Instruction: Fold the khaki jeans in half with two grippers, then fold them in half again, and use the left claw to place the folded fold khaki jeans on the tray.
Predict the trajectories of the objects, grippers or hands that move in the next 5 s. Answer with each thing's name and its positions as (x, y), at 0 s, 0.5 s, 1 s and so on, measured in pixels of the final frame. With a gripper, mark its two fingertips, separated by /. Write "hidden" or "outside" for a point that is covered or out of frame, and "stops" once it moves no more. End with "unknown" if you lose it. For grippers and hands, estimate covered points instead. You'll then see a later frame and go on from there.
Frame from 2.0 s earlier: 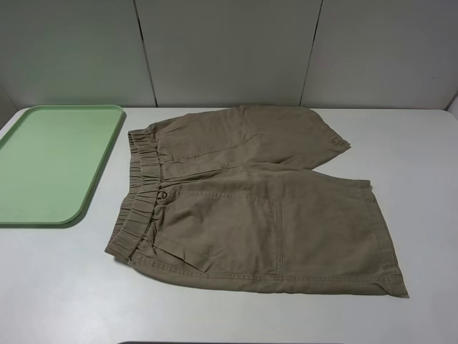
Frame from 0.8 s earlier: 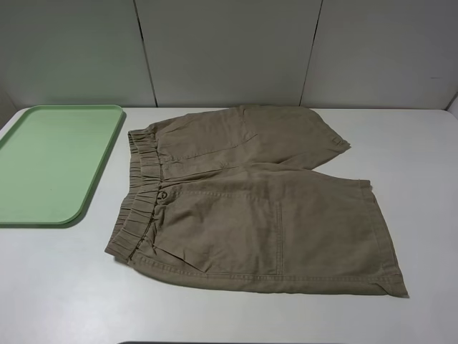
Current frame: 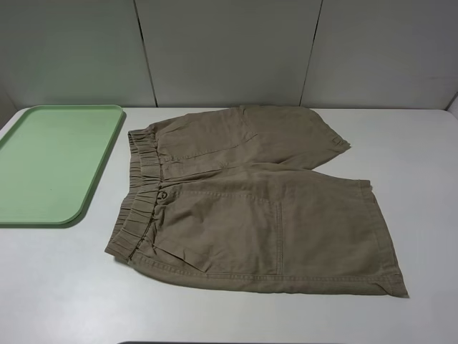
left gripper: outside outside outside (25, 313)/(26, 227) (20, 325)/(26, 240) (23, 322)/(29, 239) (25, 321)/(30, 238) (33, 318)/(39, 235) (71, 307)/(81, 232) (117, 293)/(127, 229) (144, 288)/(154, 232)
right gripper: outside outside outside (341, 292)/(343, 228) (350, 310)/(341, 249) (374, 320)/(360, 258) (380, 323)/(366, 261) (386, 326)/(371, 264) (390, 330)/(372, 269) stops

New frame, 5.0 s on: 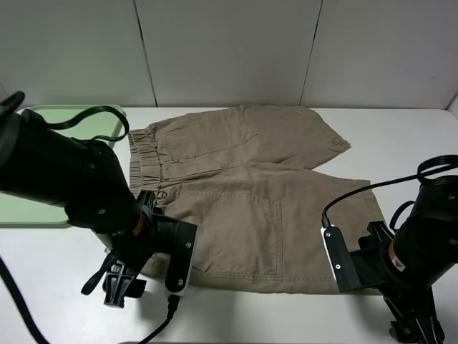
khaki jeans: (252, 204) (252, 204) (252, 205) (253, 205) (253, 205) (254, 204) (256, 204) (256, 223) (254, 241) (248, 210) (241, 199)
left gripper: (145, 288)/(155, 232) (147, 277)/(154, 236) (152, 261)/(156, 244) (155, 254)/(157, 247) (154, 253)/(157, 246) (150, 243)/(152, 236) (132, 233)/(134, 227) (110, 262)/(113, 255) (105, 292)/(109, 285) (121, 257)/(123, 249) (120, 213)/(120, 206)
right gripper: (391, 331)/(372, 271) (385, 322)/(370, 273) (374, 305)/(366, 278) (363, 290)/(361, 283) (362, 288)/(360, 282) (371, 284)/(370, 277) (390, 287)/(390, 279) (422, 292)/(423, 283) (442, 287)/(443, 279) (422, 207)/(424, 200) (360, 127)/(359, 119)

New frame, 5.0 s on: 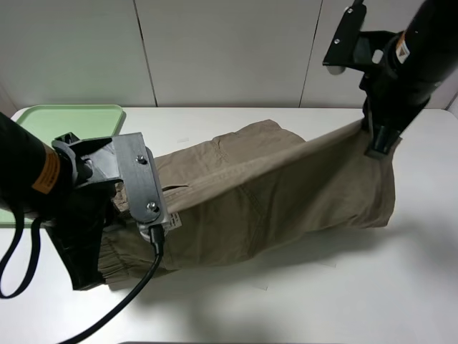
khaki jeans: (243, 200) (220, 187) (209, 187) (205, 192) (203, 195) stops
left gripper: (120, 215)/(120, 208) (114, 192)/(113, 185) (109, 191)/(108, 185) (110, 193)/(109, 186) (128, 189)/(96, 185) (135, 181)/(91, 180) (91, 165)/(52, 171) outside outside outside outside
right gripper: (364, 129)/(364, 122) (311, 98)/(309, 92) (282, 106)/(280, 99) (273, 118)/(271, 112) (274, 128)/(261, 118) (275, 130)/(262, 119) (280, 131)/(303, 108) (292, 137)/(338, 115) (296, 133)/(345, 112) stops

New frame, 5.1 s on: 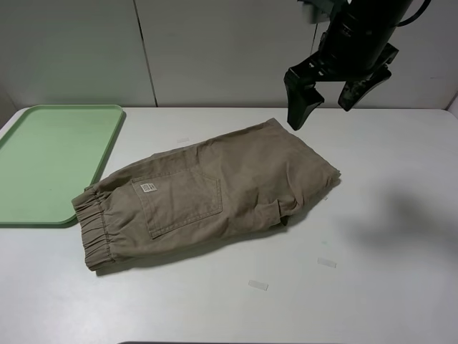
khaki jeans: (203, 195) (203, 195) (203, 195) (203, 195) (203, 195) (207, 194) (218, 190) (267, 169) (327, 147) (334, 144) (293, 158)
right gripper: (295, 130)/(345, 110) (288, 121)/(335, 100) (290, 138)/(329, 120) (287, 156)/(319, 139) (289, 162)/(318, 145) (293, 160)/(300, 155) (304, 156)/(309, 152) (341, 120)/(346, 117) (385, 89)/(390, 86) (373, 86)/(378, 83) (286, 113)/(292, 110)

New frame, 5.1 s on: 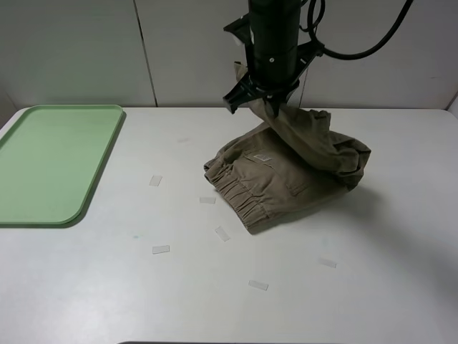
khaki jeans: (286, 161) (279, 173) (274, 177) stops
right gripper: (273, 117)/(278, 115) (255, 145)/(275, 136) (228, 146)/(277, 121) (218, 126)/(270, 101) (214, 84)/(270, 60) (306, 132)/(383, 92) outside outside outside outside outside

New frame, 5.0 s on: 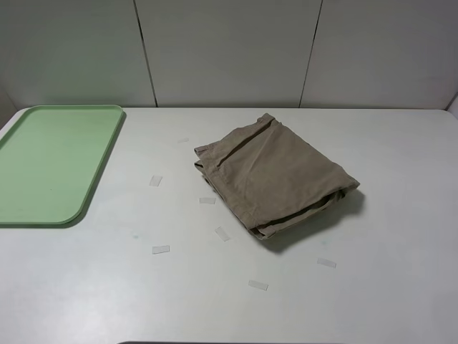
left gripper: outside outside outside outside outside (114, 166)/(56, 163) (169, 172)/(117, 168) (227, 180)/(181, 172) (238, 187)/(199, 182) (244, 178)/(218, 181) (245, 183)/(235, 185)

